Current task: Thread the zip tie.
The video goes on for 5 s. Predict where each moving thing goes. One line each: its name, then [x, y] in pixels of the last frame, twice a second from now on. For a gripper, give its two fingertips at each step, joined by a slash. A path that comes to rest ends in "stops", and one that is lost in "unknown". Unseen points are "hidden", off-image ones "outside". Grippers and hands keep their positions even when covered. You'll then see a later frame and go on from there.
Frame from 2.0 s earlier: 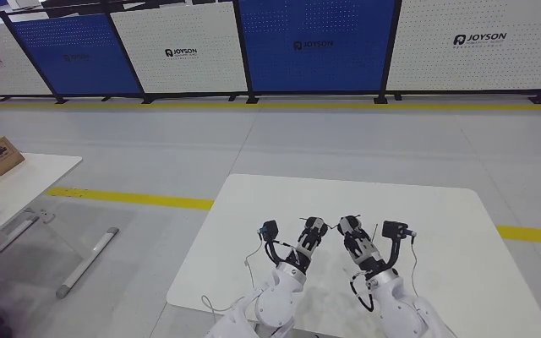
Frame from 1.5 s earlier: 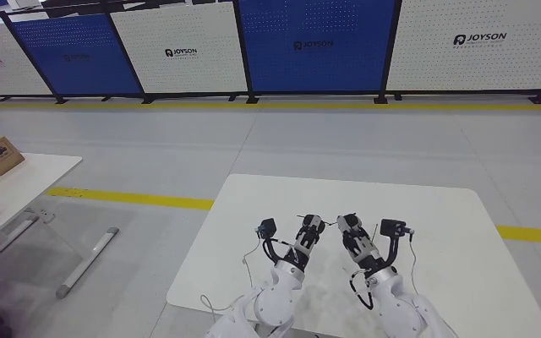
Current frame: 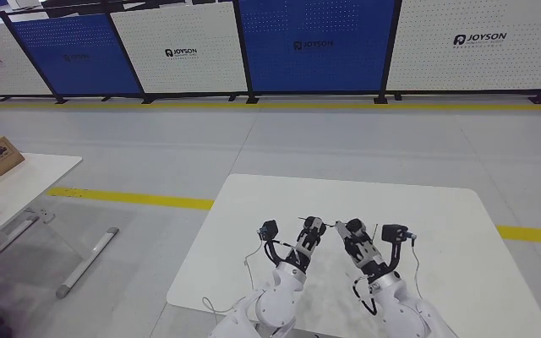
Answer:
robot's left gripper: [319, 216]/[319, 216] [317, 218]/[318, 218] [317, 218]/[318, 218] [317, 218]/[318, 218] [317, 218]/[318, 218] [320, 224]/[320, 224] [321, 227]/[321, 227] stops
robot's right gripper: [336, 222]/[348, 222] [343, 230]/[370, 230] [343, 230]/[370, 230] [341, 232]/[372, 230] [335, 233]/[371, 222] [335, 233]/[371, 222] [330, 240]/[367, 224] [330, 242]/[367, 225] [333, 236]/[371, 223] [336, 232]/[356, 223] [342, 227]/[342, 227]

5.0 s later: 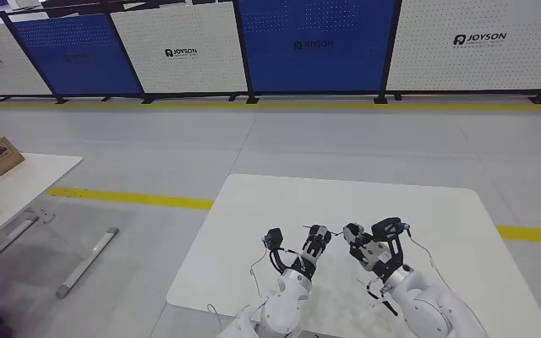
robot's left gripper: [324, 224]/[324, 224] [329, 227]/[329, 227] [325, 226]/[325, 226] [323, 225]/[324, 224] [325, 226]/[325, 226] [321, 234]/[332, 221] [324, 235]/[335, 224] [330, 230]/[331, 229] [333, 234]/[335, 232] stops

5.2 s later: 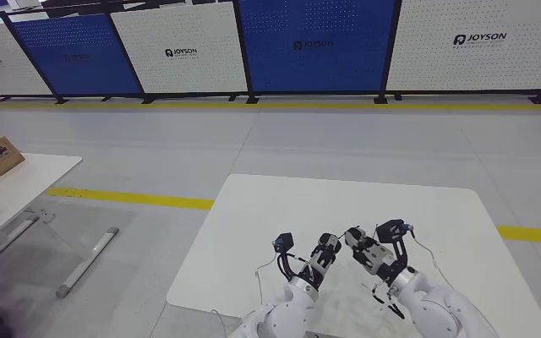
robot's right gripper: [343, 232]/[344, 232] [342, 233]/[343, 232] [339, 237]/[359, 227] [349, 231]/[349, 231] [347, 233]/[348, 233] stops

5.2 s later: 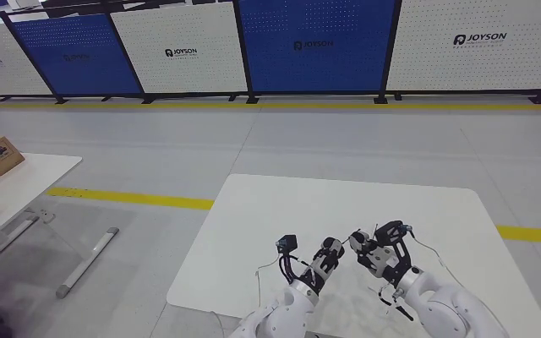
robot's right gripper: [347, 237]/[348, 237] [347, 236]/[347, 236] [346, 236]/[347, 236] [344, 239]/[352, 234] [350, 237]/[350, 236] [349, 237]/[349, 237] [352, 235]/[352, 235] [352, 235]/[352, 235] [344, 243]/[364, 231] [350, 252]/[384, 234] [351, 252]/[389, 232]

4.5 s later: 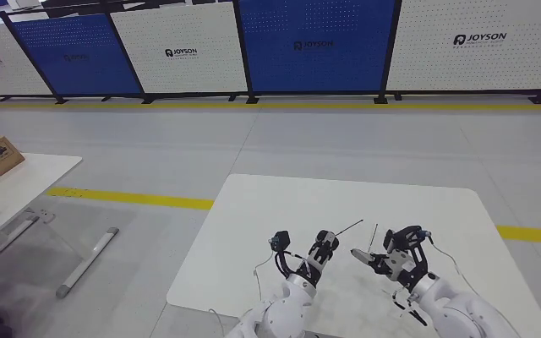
black zip tie: [341, 232] [347, 235] [350, 236] stops
robot's left gripper: [332, 230]/[333, 230] [339, 233]/[339, 232] [342, 233]/[342, 233] [343, 235]/[343, 234] stops
robot's right gripper: [350, 252]/[384, 234] [351, 252]/[389, 232] [347, 251]/[385, 231] [346, 250]/[383, 232] [349, 244]/[365, 235] [348, 243]/[359, 236] [347, 243]/[355, 238] [349, 241]/[353, 239] [352, 241]/[352, 241] [349, 243]/[354, 240] [346, 244]/[354, 239]

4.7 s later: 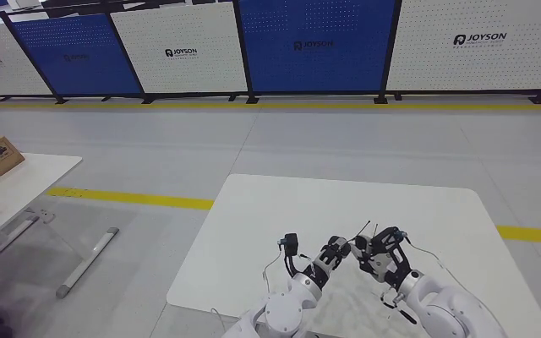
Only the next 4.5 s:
black zip tie: [354, 237] [354, 238] [354, 238] [354, 239] [355, 240] [352, 242] [349, 242] [347, 241] [342, 239] [337, 237]
robot's left gripper: [344, 236]/[344, 236] [347, 238]/[347, 238] [346, 237]/[346, 237] [347, 236]/[347, 235] [349, 236]/[349, 236] [348, 234]/[348, 234] [348, 234]/[348, 234] [347, 233]/[347, 233] [341, 233]/[341, 232] [335, 230]/[335, 230]
robot's right gripper: [346, 245]/[354, 240] [347, 244]/[353, 239] [350, 241]/[350, 241] [348, 244]/[348, 243] [346, 247]/[346, 247] [345, 250]/[345, 250] [345, 253]/[345, 253] [345, 253]/[345, 252] [356, 244]/[388, 229] [383, 237]/[415, 228]

